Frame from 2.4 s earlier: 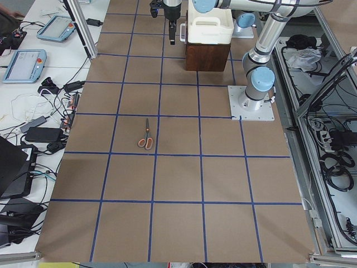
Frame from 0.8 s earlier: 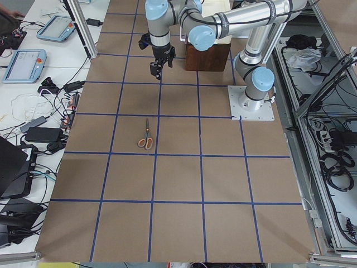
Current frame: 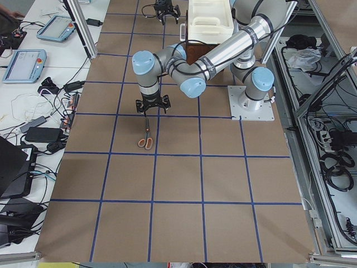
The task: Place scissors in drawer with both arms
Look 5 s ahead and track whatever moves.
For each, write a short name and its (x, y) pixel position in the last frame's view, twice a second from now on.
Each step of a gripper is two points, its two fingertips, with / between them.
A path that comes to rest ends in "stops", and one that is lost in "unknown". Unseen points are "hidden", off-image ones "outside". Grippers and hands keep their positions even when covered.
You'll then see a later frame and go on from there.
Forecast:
orange-handled scissors: (146, 136) (146, 136) (146, 136) (146, 136) (146, 136) (146, 136) (146, 136) (147, 137) (146, 136) (144, 130) (143, 116)
wooden drawer with white handle: (198, 36) (198, 36) (198, 36) (198, 36) (196, 36) (195, 36) (188, 36) (182, 36) (178, 36) (176, 36) (175, 36)
robot's left gripper: (147, 115)/(165, 112) (143, 125)/(160, 125) (141, 131)/(156, 131) (140, 132)/(154, 132) (140, 133)/(154, 133) (142, 133)/(156, 134) (142, 135)/(155, 135) (145, 135)/(153, 135) (146, 135)/(151, 135) (143, 132)/(149, 133) (140, 128)/(146, 128)
robot's right gripper: (177, 25)/(165, 26) (178, 28)/(166, 31) (181, 31)/(169, 35) (183, 31)/(171, 36) (182, 34)/(171, 38) (177, 35)/(164, 37) (170, 33)/(158, 34) (166, 31)/(153, 32) (162, 32)/(150, 33) (159, 31)/(146, 32) (155, 31)/(143, 31)

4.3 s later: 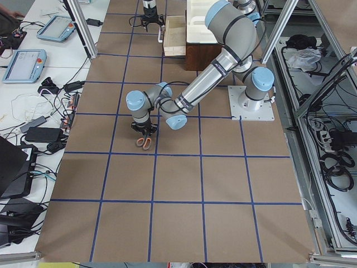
orange-handled scissors: (145, 136) (143, 122) (142, 108) (142, 95) (147, 83) (152, 71) (152, 71) (152, 71) (152, 71) (152, 71) (154, 58)
robot's left gripper: (145, 133)/(150, 134) (142, 131)/(147, 131) (139, 117)/(145, 117) (142, 89)/(148, 90) (151, 69)/(157, 70) (152, 69)/(158, 70) (152, 70)/(158, 70) (152, 70)/(158, 71) (152, 70)/(158, 70) (152, 69)/(158, 70) (152, 59)/(158, 60)
robot's right gripper: (161, 32)/(148, 33) (157, 31)/(144, 31) (155, 31)/(142, 31) (158, 30)/(145, 31) (159, 32)/(146, 33) (158, 31)/(146, 33) (158, 29)/(145, 31) (160, 30)/(148, 32) (156, 31)/(144, 32) (151, 29)/(138, 29) (154, 3)/(141, 0)

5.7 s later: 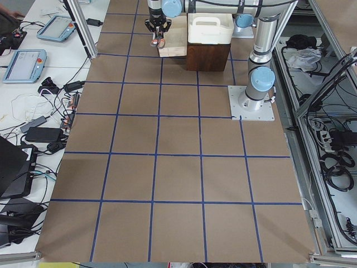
orange-handled scissors: (158, 38) (161, 35) (164, 33) (167, 34) (170, 36) (172, 37) (174, 39) stops
robot's left gripper: (157, 38)/(163, 38) (161, 32)/(166, 32) (163, 32)/(168, 32) (168, 34)/(173, 34) (170, 36)/(175, 36) (171, 37)/(176, 36) (172, 39)/(177, 38) (173, 39)/(178, 39) (170, 36)/(179, 35) (162, 27)/(173, 27) (155, 25)/(170, 22)

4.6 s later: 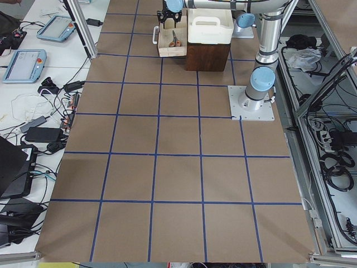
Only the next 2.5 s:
robot's left gripper: (161, 27)/(172, 26) (155, 26)/(170, 22) (162, 34)/(170, 25) (171, 42)/(172, 31) (172, 44)/(172, 32) (172, 45)/(172, 34)

